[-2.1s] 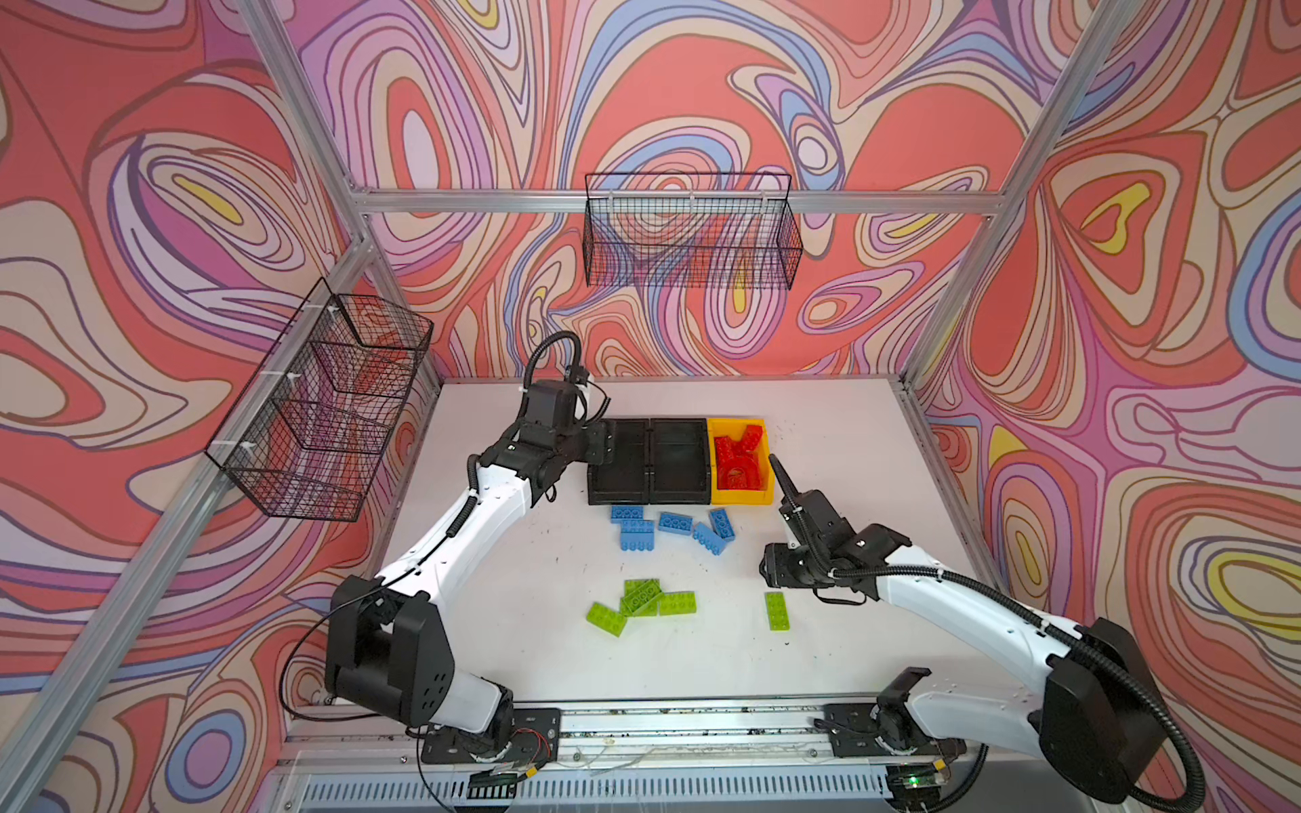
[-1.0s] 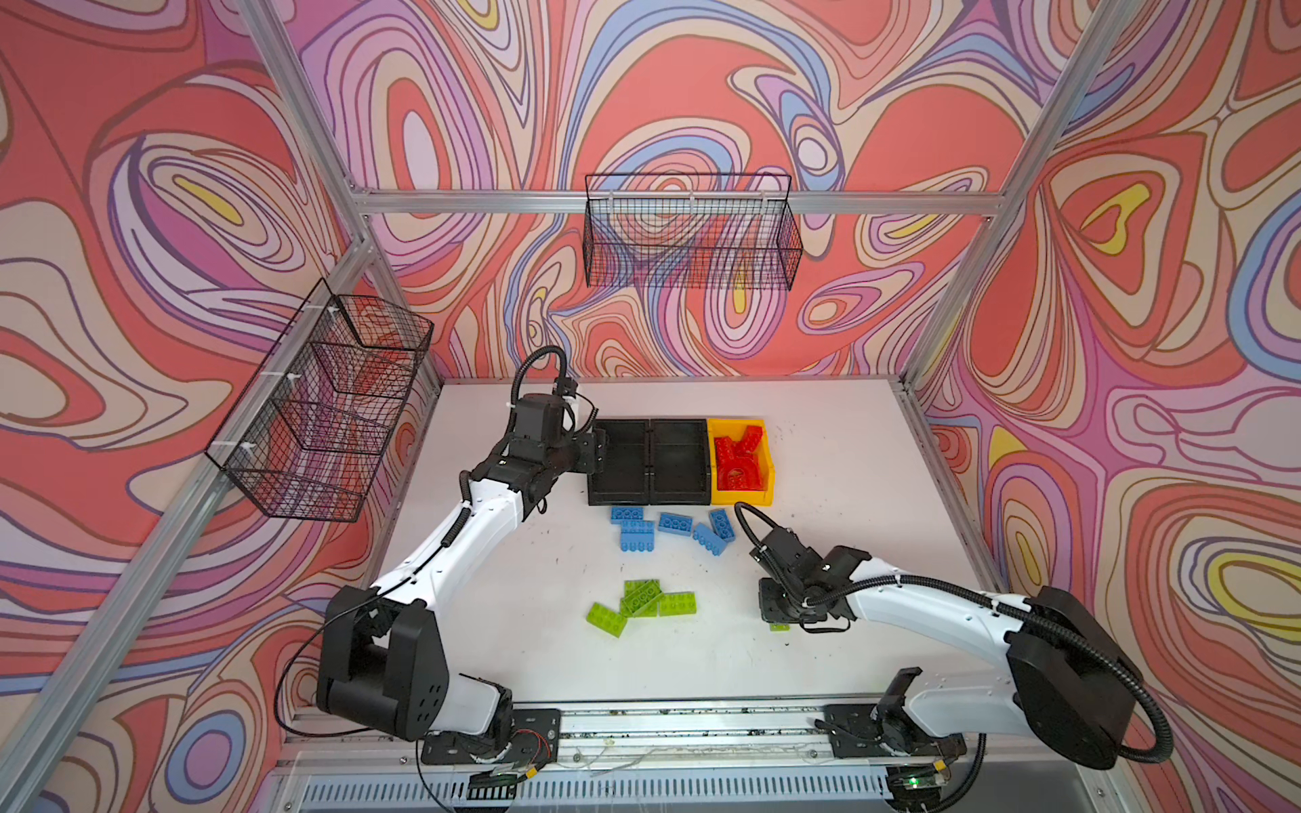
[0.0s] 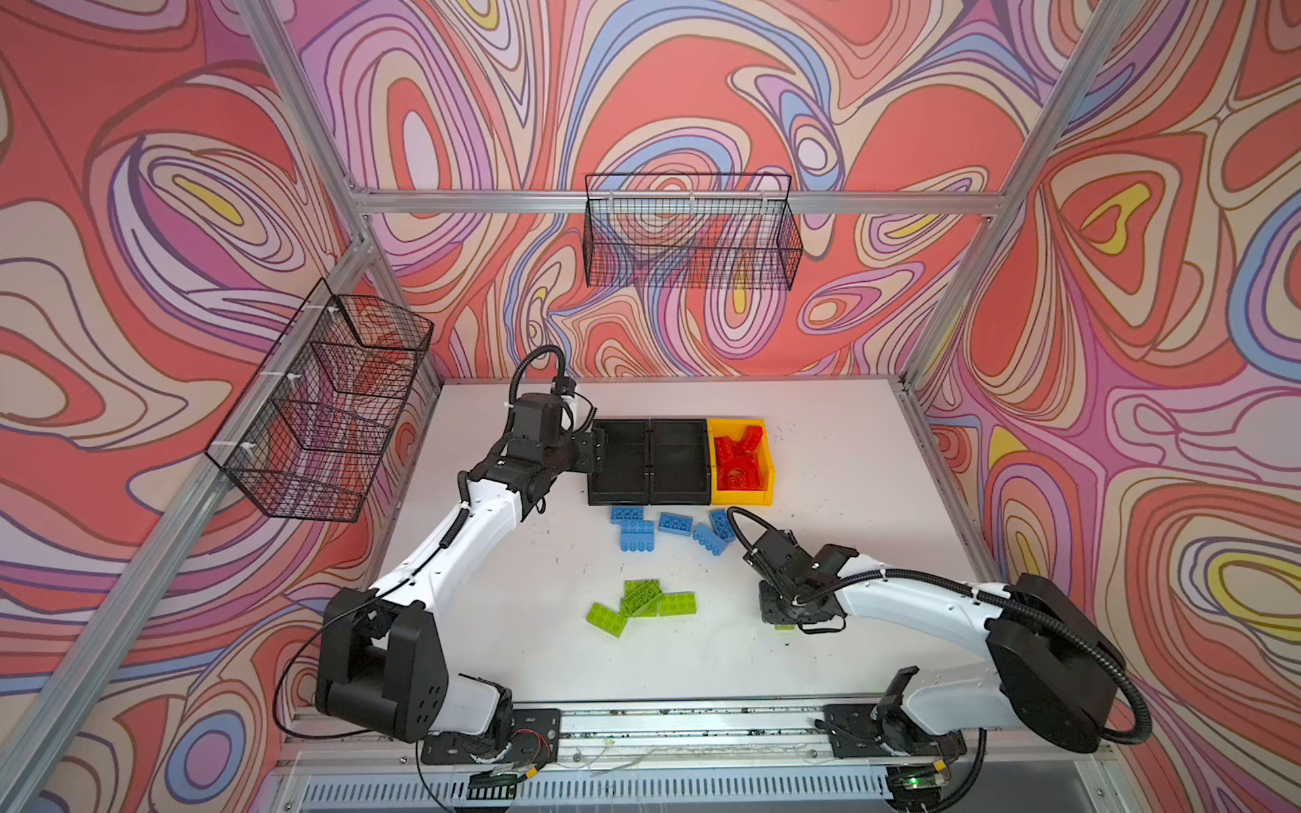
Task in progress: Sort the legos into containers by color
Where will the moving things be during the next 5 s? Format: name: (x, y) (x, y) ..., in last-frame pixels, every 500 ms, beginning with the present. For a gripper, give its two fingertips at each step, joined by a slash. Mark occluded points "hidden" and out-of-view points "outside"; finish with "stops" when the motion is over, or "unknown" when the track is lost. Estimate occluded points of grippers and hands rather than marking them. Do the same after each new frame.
green lego brick: (781, 612) hidden hidden (669, 451) stops
green lego brick: (677, 604) (677, 604) (677, 604) (677, 604) (677, 604) (677, 604) (677, 604) (677, 604) hidden (681, 563) hidden
robot's right gripper: (773, 609)/(788, 609) (711, 504)/(725, 503) (675, 439)/(687, 439) (660, 437)/(676, 436) (665, 439)/(684, 439) (679, 554)/(700, 539) (676, 608)/(694, 583) (670, 619)/(690, 585) (674, 620)/(686, 597) (682, 594)/(691, 581) (675, 479)/(687, 474)

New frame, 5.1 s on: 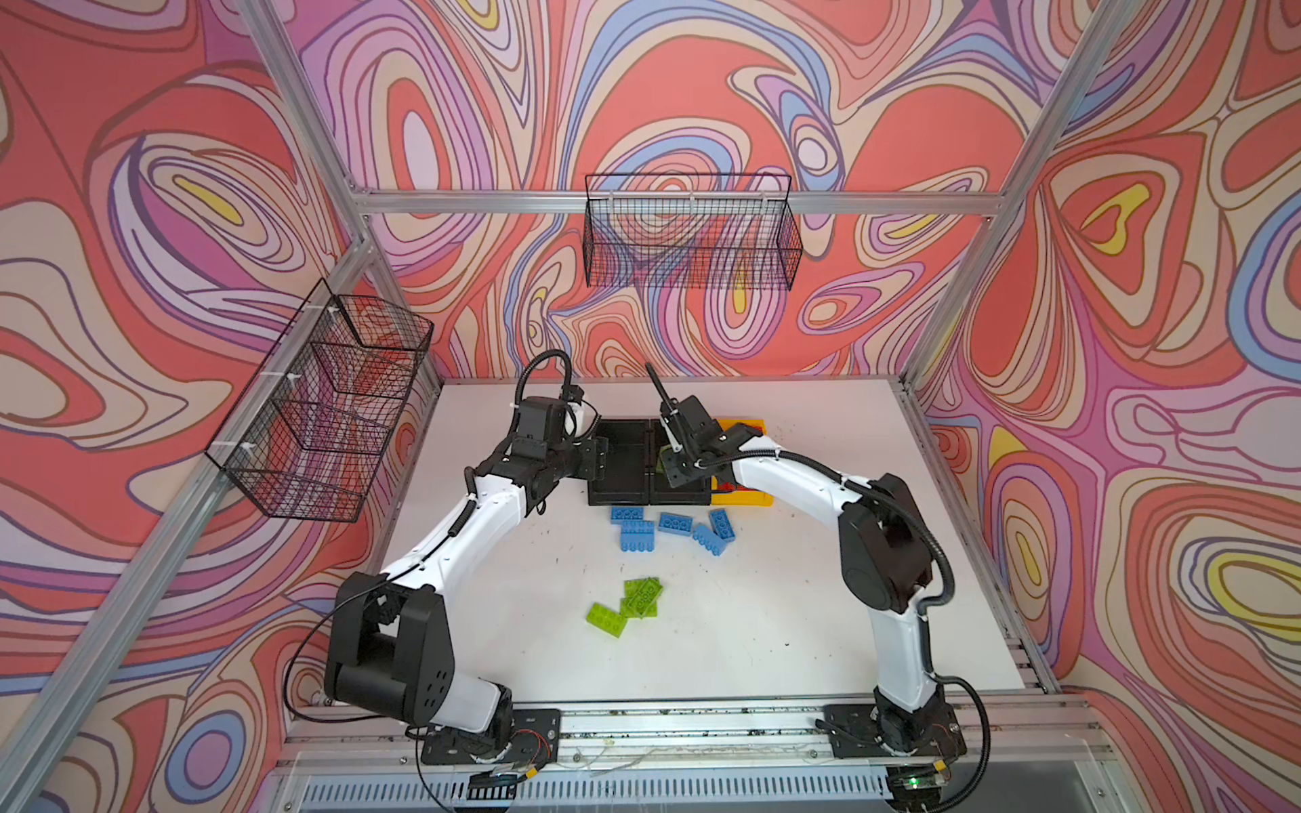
green lego brick: (642, 596) (642, 596) (642, 596) (642, 596) (642, 596) (642, 596) (640, 596) hidden (693, 474) (681, 466) (680, 470)
robot's right gripper: (669, 467)/(682, 462) (678, 450)/(695, 447) (674, 452)/(701, 447) (657, 560)/(695, 557) (631, 591)/(671, 590) (620, 594)/(655, 593) (635, 597)/(655, 594) (642, 584)/(657, 580) (682, 460)/(696, 460) (676, 450)/(689, 449) (665, 446)/(689, 443)

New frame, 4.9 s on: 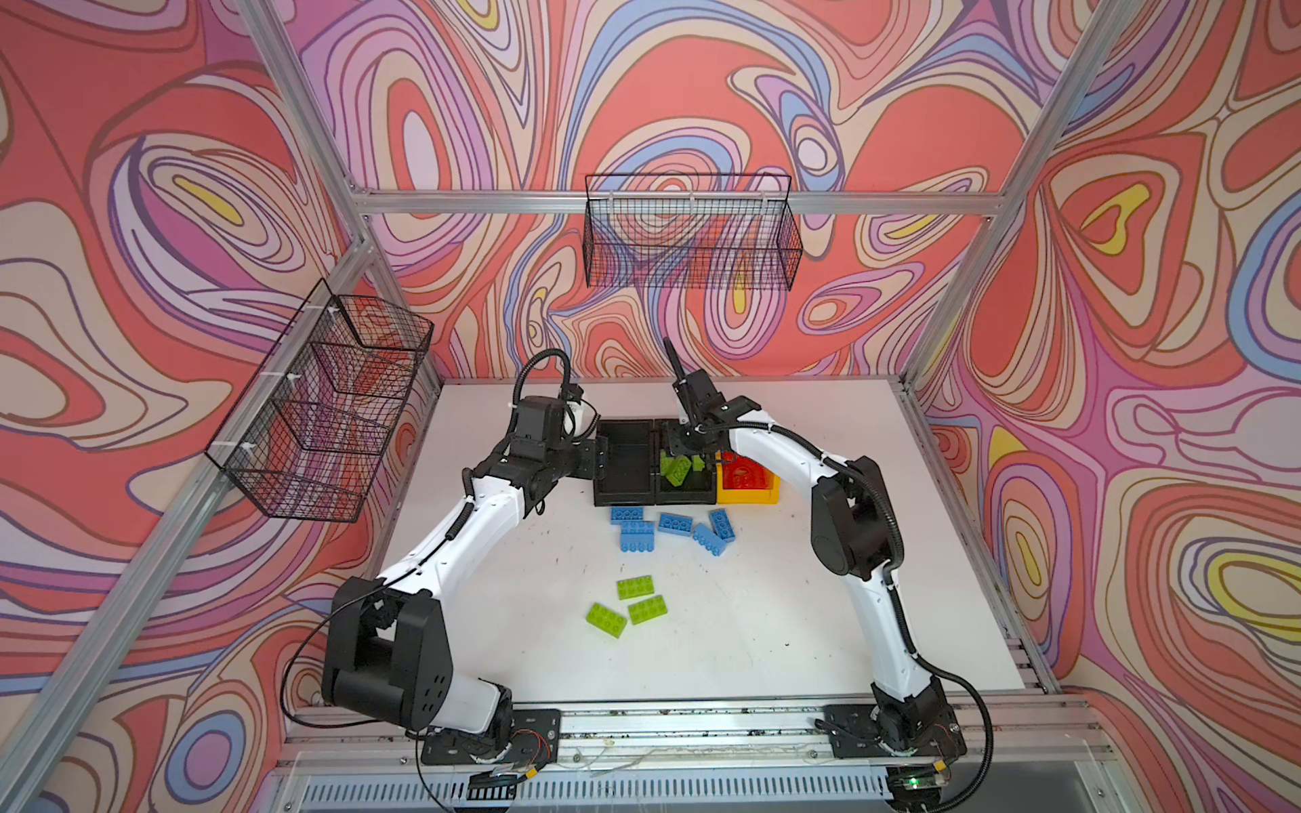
green lego brick: (646, 608) (646, 608) (646, 608) (646, 608) (646, 608) hidden hidden (667, 467) (673, 464) stops
robot's left gripper: (576, 444)/(611, 449) (575, 443)/(610, 448) (575, 443)/(610, 448) (575, 443)/(610, 448) (575, 443)/(610, 448) (575, 443)/(610, 448) (575, 443)/(610, 448) (575, 443)/(610, 448) (574, 444)/(609, 450) (577, 465)/(611, 478) (595, 565)/(608, 605)
robot's right gripper: (664, 444)/(689, 442) (673, 472)/(695, 460) (641, 600)/(655, 573) (641, 620)/(651, 588) (642, 624)/(651, 592) (642, 631)/(649, 604) (645, 621)/(650, 605) (662, 505)/(674, 497) (673, 444)/(690, 442) (681, 438)/(699, 436) (710, 445)/(730, 444)

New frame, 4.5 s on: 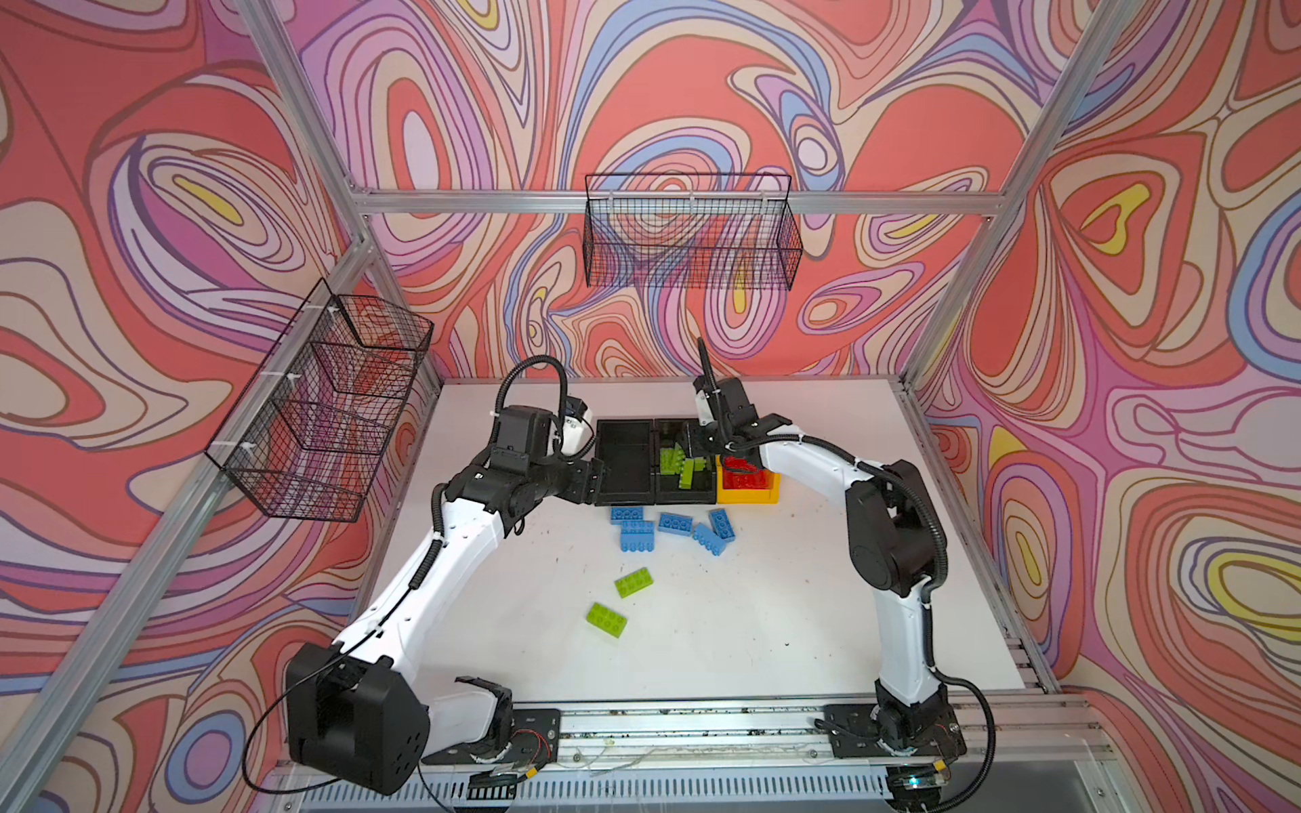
green lego brick: (606, 618) hidden hidden hidden hidden hidden (713, 518) (723, 520) stops
robot's left gripper: (575, 462)/(609, 473) (596, 562)/(610, 600) (605, 608)/(602, 653) (616, 603)/(613, 640) (612, 613)/(610, 633) (654, 508)/(661, 524) (681, 458)/(697, 469) (663, 446)/(685, 458) (703, 503)/(732, 509) (710, 514)/(741, 512) (714, 521)/(741, 518)
robot's right gripper: (679, 438)/(697, 437) (708, 443)/(728, 441) (721, 445)/(742, 444) (742, 437)/(762, 438) (753, 438)/(773, 440) (754, 443)/(773, 445) (757, 439)/(776, 442) (756, 453)/(776, 455) (770, 472)/(794, 476) (797, 475)/(821, 483) (796, 478)/(817, 486)

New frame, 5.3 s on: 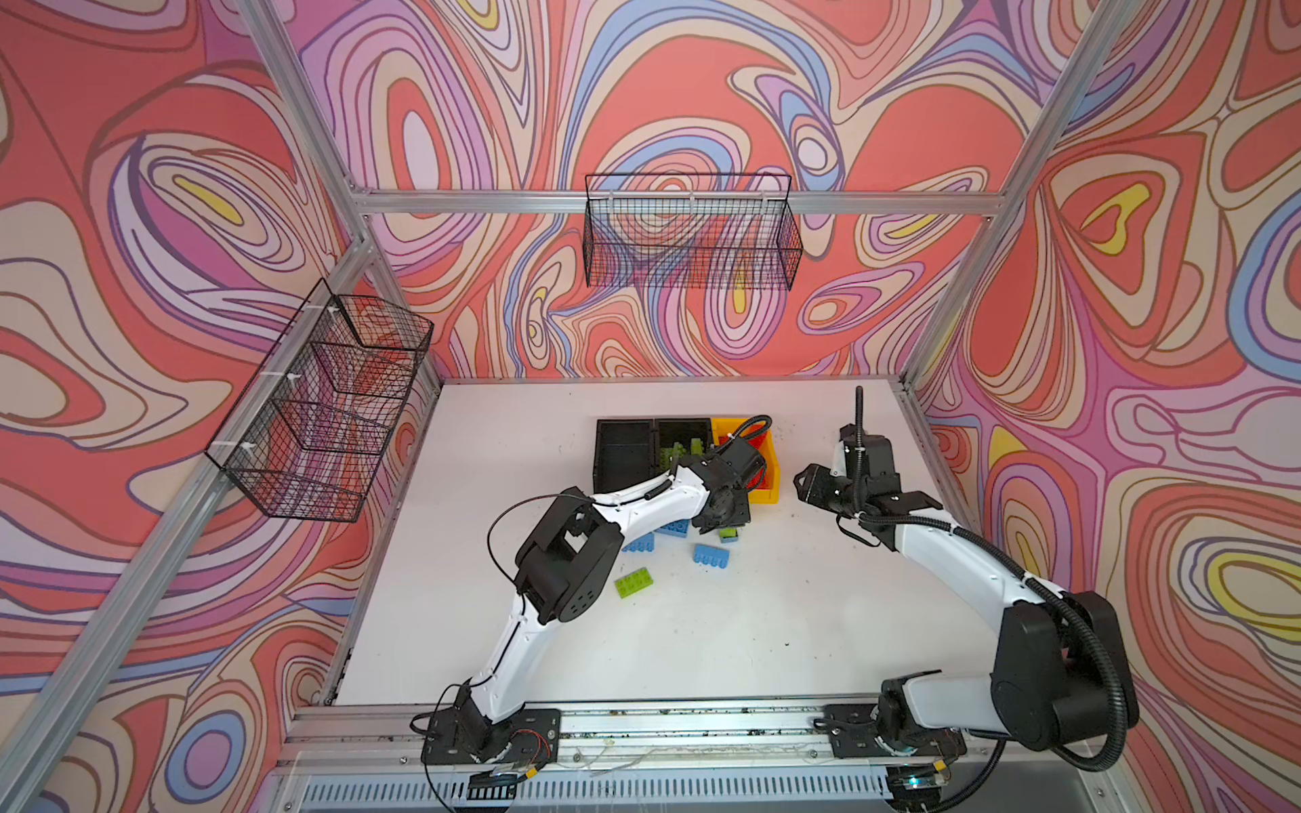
green lego brick: (726, 522) (707, 503) (692, 485) (678, 472) stops
robot's left gripper: (721, 519)/(736, 517) (709, 516)/(724, 515) (681, 447)/(695, 446) (669, 441)/(700, 443) (626, 485)/(658, 497) (624, 542)/(652, 564) (631, 560)/(658, 585) (629, 571)/(645, 592) (633, 574)/(642, 586) (689, 456)/(701, 466) (689, 446)/(702, 452)

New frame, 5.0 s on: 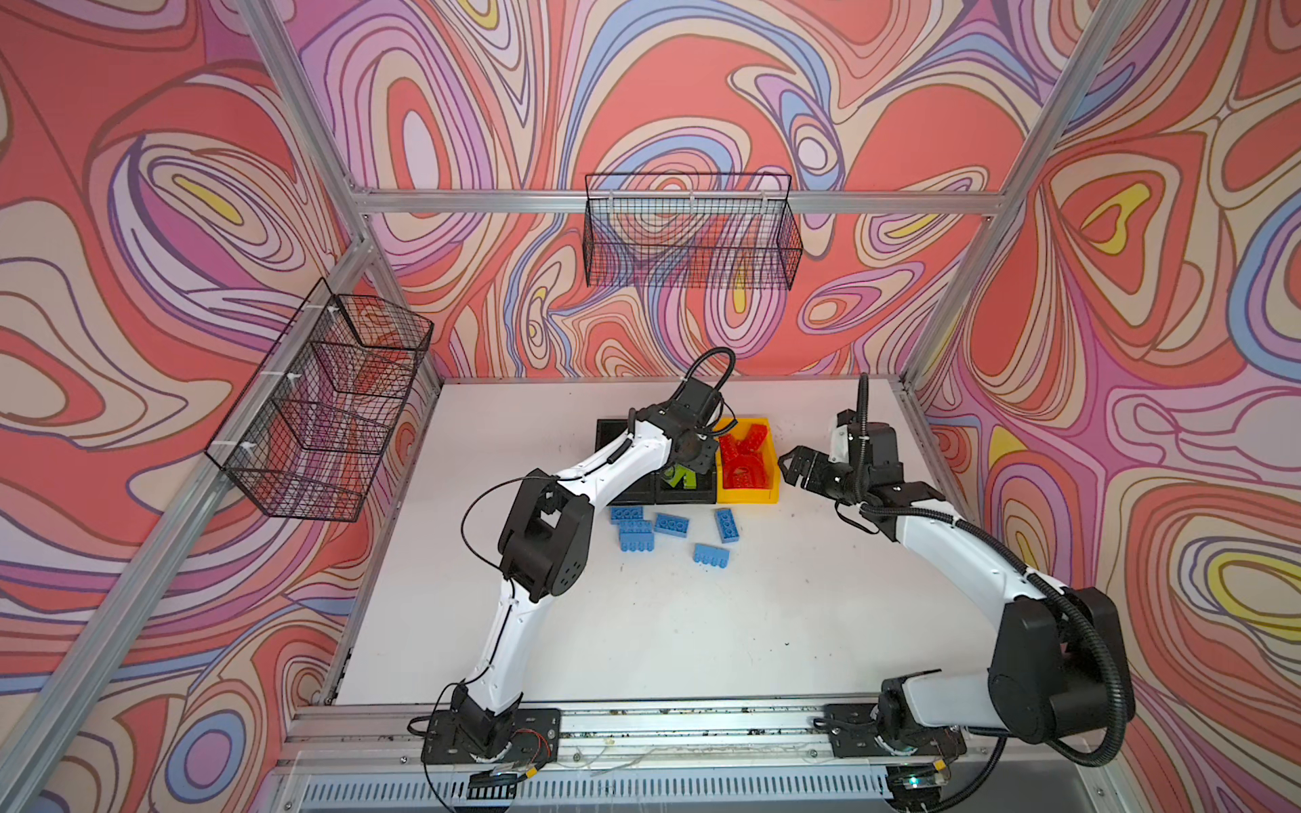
blue lego brick: (709, 555) (709, 555) (709, 555) (709, 555) hidden hidden hidden hidden (621, 458) (616, 459) hidden
robot's left gripper: (689, 449)/(702, 455) (682, 437)/(695, 441) (669, 426)/(697, 435) (631, 478)/(660, 488) (564, 501)/(594, 500) (568, 502)/(598, 504) (572, 509)/(601, 514) (574, 518)/(602, 525) (590, 527)/(616, 536) (622, 522)/(645, 539) (637, 525)/(654, 544)
robot's right gripper: (780, 461)/(818, 475) (786, 450)/(821, 464) (786, 449)/(820, 461) (742, 481)/(774, 478) (692, 561)/(717, 540) (700, 562)/(713, 550) (677, 504)/(684, 499) (623, 451)/(630, 449) (608, 452)/(624, 448) (654, 419)/(672, 417) (757, 422)/(774, 425)

